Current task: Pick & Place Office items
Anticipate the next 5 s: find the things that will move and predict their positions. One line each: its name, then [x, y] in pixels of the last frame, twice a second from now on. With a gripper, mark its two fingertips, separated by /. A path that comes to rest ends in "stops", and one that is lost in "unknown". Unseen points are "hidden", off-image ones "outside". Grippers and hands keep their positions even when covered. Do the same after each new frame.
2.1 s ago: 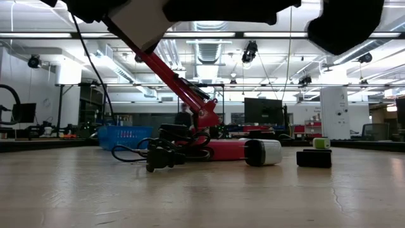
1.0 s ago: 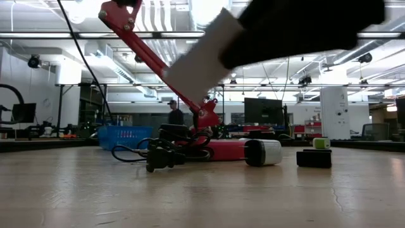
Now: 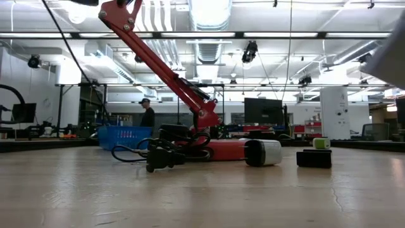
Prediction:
robot's left gripper: outside outside outside outside outside [89, 1]/outside [89, 2]/outside [89, 2]/outside [89, 3]/outside [88, 29]/[57, 14] [88, 30]/[59, 15]
robot's right gripper: outside outside outside outside outside outside outside outside outside [340, 45]/[312, 50] [294, 133]/[273, 118]

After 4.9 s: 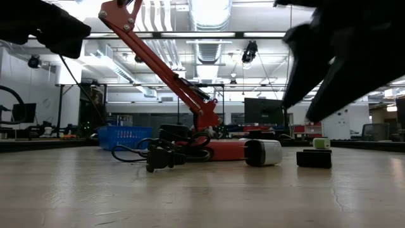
white and black wall charger: [263, 153] [263, 153] [263, 153] [263, 153] [262, 153] [258, 150] [241, 132] [163, 18] hidden hidden hidden
robot's left gripper: [88, 30]/[58, 15] [89, 34]/[60, 20] [88, 40]/[59, 27] [88, 40]/[60, 27] [89, 41]/[61, 28] [89, 41]/[61, 28] [85, 25]/[53, 9] outside outside outside outside
robot's right gripper: [305, 120]/[284, 107] [286, 151]/[262, 136] [283, 157]/[258, 146] [276, 158]/[256, 150] [271, 158]/[259, 152] [269, 157]/[259, 153] [252, 142]/[242, 139] [171, 27]/[170, 33] outside outside outside

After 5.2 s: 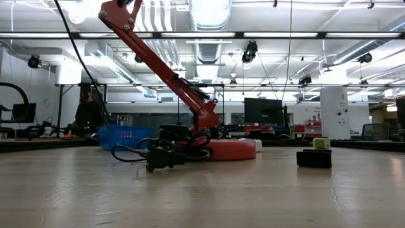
white and black wall charger: hidden hidden hidden hidden hidden hidden hidden hidden hidden [87, 33] [88, 71]
robot's left gripper: outside outside outside outside outside outside outside outside outside outside [102, 68]/[97, 66]
robot's right gripper: outside outside outside outside outside outside outside outside outside outside/[186, 10] outside/[201, 9]

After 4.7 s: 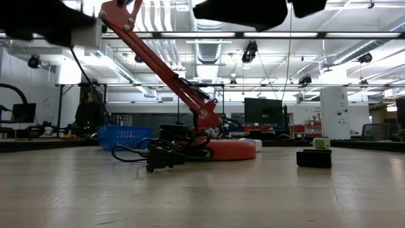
white and black wall charger: [87, 33] [99, 86] [109, 105] [115, 118] [120, 129] [120, 132] [120, 135] hidden hidden hidden hidden
robot's left gripper: [104, 25]/[94, 19] [112, 84]/[112, 83] [124, 98]/[129, 99] [129, 108]/[134, 108] [125, 120]/[131, 120] [125, 124]/[130, 124] [123, 126]/[131, 125] [126, 113]/[135, 112] [121, 100]/[130, 98] [127, 86]/[132, 82] [130, 73]/[129, 66]
robot's right gripper: outside/[195, 16] outside/[201, 8] outside outside outside outside outside outside outside/[224, 3] [308, 68]/[266, 66] [373, 120]/[320, 111]

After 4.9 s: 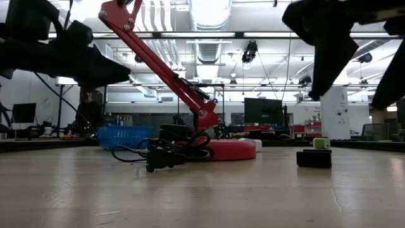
shallow black box: [314, 158] [314, 158] [314, 158] [313, 158] [313, 158] [313, 159] [313, 159] [314, 159] [311, 141] [309, 127] hidden
robot's left gripper: [130, 78]/[130, 72] [128, 66]/[124, 58] [128, 65]/[124, 58] [129, 60]/[124, 52] [129, 59]/[124, 52] [129, 59]/[124, 52] [127, 72]/[123, 68] [103, 96]/[90, 88] [48, 58]/[7, 36] [57, 58]/[23, 39] [59, 58]/[25, 41]
robot's right gripper: [371, 109]/[314, 100] [357, 139]/[313, 131] [340, 143]/[303, 139] [335, 155]/[298, 149] [339, 169]/[300, 162] [328, 169]/[307, 165] [341, 172]/[317, 167] [343, 173]/[318, 167] [314, 159]/[287, 153] [399, 122]/[355, 119] outside

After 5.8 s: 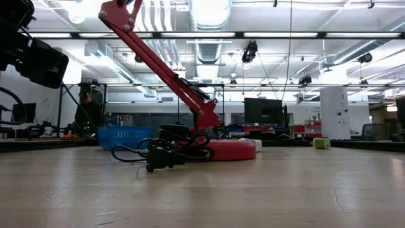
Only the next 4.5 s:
robot's left gripper: [59, 58]/[25, 42] [59, 58]/[24, 42] [59, 59]/[24, 43] [59, 59]/[25, 44] [62, 62]/[29, 48] [63, 62]/[31, 49] [72, 63]/[45, 54] stops
robot's right gripper: outside outside outside outside outside [335, 85]/[329, 74] [308, 115]/[309, 109] [309, 116]/[317, 115] [310, 133]/[317, 131] [314, 132]/[320, 128]

